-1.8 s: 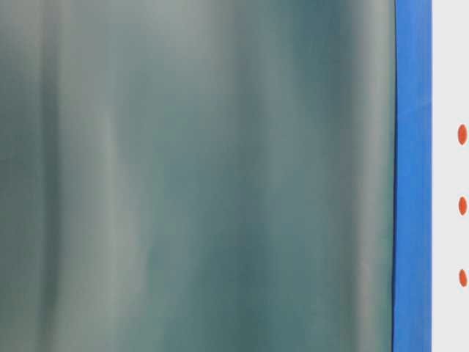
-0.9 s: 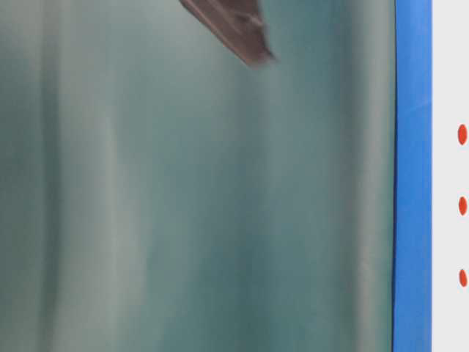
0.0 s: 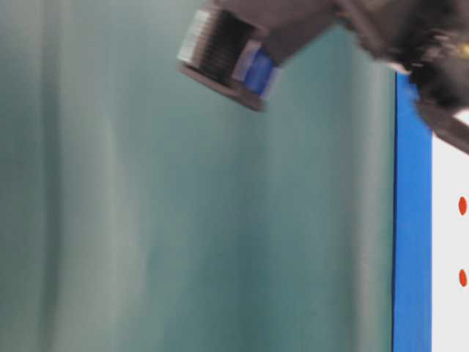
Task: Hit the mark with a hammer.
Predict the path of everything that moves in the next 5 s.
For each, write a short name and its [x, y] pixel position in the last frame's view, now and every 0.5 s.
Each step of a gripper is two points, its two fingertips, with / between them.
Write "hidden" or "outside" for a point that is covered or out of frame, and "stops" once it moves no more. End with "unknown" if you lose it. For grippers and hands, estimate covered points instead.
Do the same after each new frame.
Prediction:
wooden mallet: hidden hidden hidden [462, 253] [409, 249] [350, 244] [331, 239] [305, 242] [280, 245] [274, 246] [273, 248]
robot's right gripper: outside outside outside outside [394, 193]/[393, 194] [354, 194]/[351, 192] [327, 199]/[322, 198] [286, 214]/[275, 214] [281, 215]/[270, 215] stops

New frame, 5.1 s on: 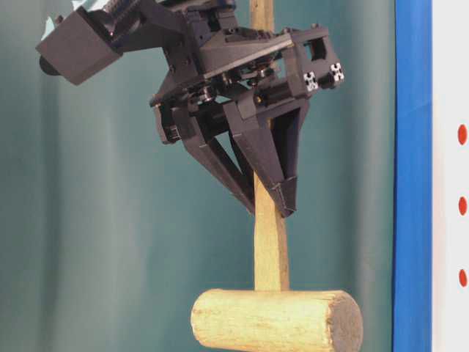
wooden mallet: [273, 248] [273, 248] [270, 250] [277, 251] [295, 252] [306, 254] [304, 256] [307, 257] [312, 255] [282, 213] [263, 184]
robot's left gripper: outside [216, 324]/[167, 341] [227, 302]/[184, 307] [228, 303]/[197, 305] [231, 304]/[208, 307] [229, 304]/[233, 315] [222, 307]/[224, 319] [219, 309]/[222, 321] [217, 309]/[221, 328] outside outside
robot's right gripper: [281, 216]/[270, 217] [281, 216]/[269, 217] [274, 220]/[263, 220] [275, 220]/[264, 220] [308, 215]/[257, 210] [291, 207]/[267, 198] [350, 214]/[320, 197] [340, 203]/[338, 202] [339, 204]/[336, 202] [316, 150]/[315, 150] [299, 121]/[298, 121]

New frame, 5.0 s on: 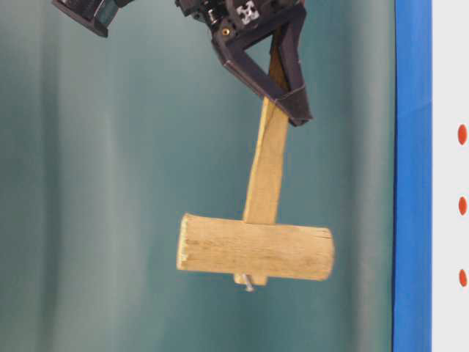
wooden mallet: [263, 183] [321, 188] [378, 193] [385, 186] [316, 161] [309, 147] [337, 144] [310, 126] [283, 97] [381, 89] [326, 92]
robot's right gripper: [299, 122]/[298, 121] [295, 134]/[295, 132] [374, 156]/[372, 154] [451, 147]/[448, 145] [331, 117]/[330, 115] [335, 84]/[335, 83] [468, 71]/[465, 70] [336, 54]/[336, 54] [321, 16]/[321, 16] outside [350, 10]/[349, 11]

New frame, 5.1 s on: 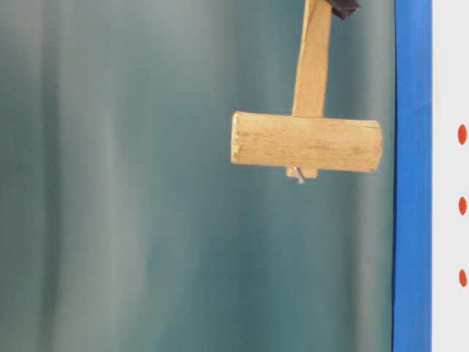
wooden mallet: [310, 93] [317, 157] [326, 226] [326, 227] [327, 228] [328, 228] [326, 230] [341, 251] [347, 260] [334, 266] [333, 269]
robot's left gripper: outside outside outside outside [236, 286]/[237, 301] [241, 279]/[240, 285] [244, 280]/[242, 285] [247, 292]/[240, 298] [286, 308]/[253, 298] [281, 322]/[238, 309] [281, 325]/[237, 312]
robot's right gripper: [352, 9]/[351, 9] [353, 81]/[352, 81] [357, 168]/[356, 166] [358, 167]/[357, 166] [358, 167]/[357, 166] [358, 167]/[357, 166] [358, 167]/[356, 166] [354, 175]/[336, 163] [327, 177]/[298, 174] [360, 176]/[316, 178] [373, 188]/[350, 189]

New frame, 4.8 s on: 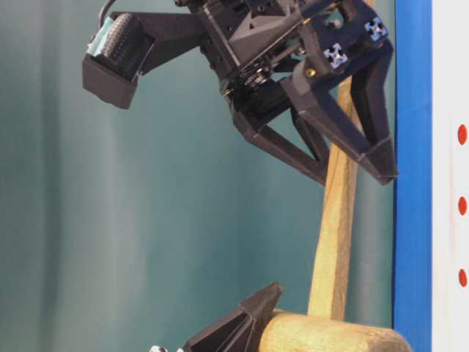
wooden mallet: [333, 269] [333, 270] [340, 269] [365, 223] [367, 201] [386, 221] [412, 249] hidden hidden hidden hidden
robot's left gripper: [281, 325]/[237, 312] [281, 325]/[237, 312] [296, 331]/[221, 310] outside outside outside outside outside outside outside outside
robot's right gripper: [388, 188]/[340, 188] [368, 187]/[360, 187] [370, 186]/[362, 187] [369, 125]/[362, 127] [358, 90]/[352, 92] [366, 79]/[363, 81] [374, 90]/[371, 93] outside outside outside outside

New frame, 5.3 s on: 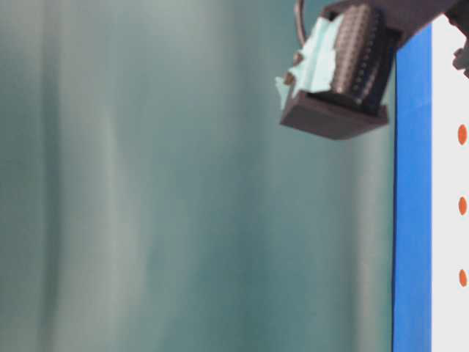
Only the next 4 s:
robot's right gripper: outside outside outside [313, 68]/[301, 83] outside outside outside outside outside

